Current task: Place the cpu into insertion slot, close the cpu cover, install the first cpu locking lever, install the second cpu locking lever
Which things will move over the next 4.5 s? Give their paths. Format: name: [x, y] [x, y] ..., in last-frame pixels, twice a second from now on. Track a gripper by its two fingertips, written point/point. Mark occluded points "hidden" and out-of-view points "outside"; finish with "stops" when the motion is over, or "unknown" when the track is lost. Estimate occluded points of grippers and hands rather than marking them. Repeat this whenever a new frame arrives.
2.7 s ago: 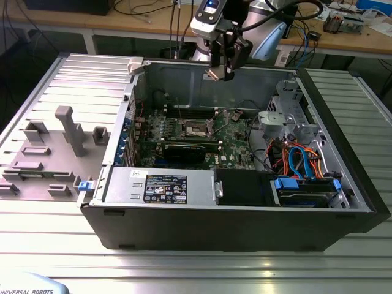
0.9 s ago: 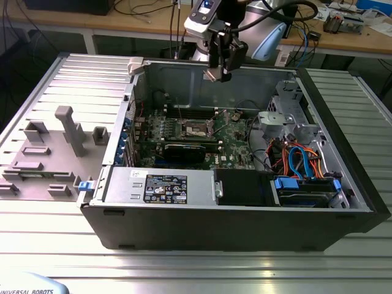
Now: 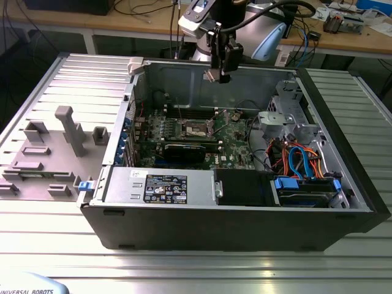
silver cpu chip: [217, 75] [217, 75] [217, 76] [217, 76] [217, 77] [217, 78] [216, 80] [216, 81] [215, 82] [215, 85]
gripper: [222, 83]/[216, 71] [222, 83]/[216, 71] [222, 83]/[216, 71] [222, 83]/[216, 71] [221, 83]/[215, 72] [220, 87]/[216, 75] [218, 89]/[215, 77] [218, 89]/[215, 77] [218, 89]/[215, 78] [217, 93]/[214, 81]

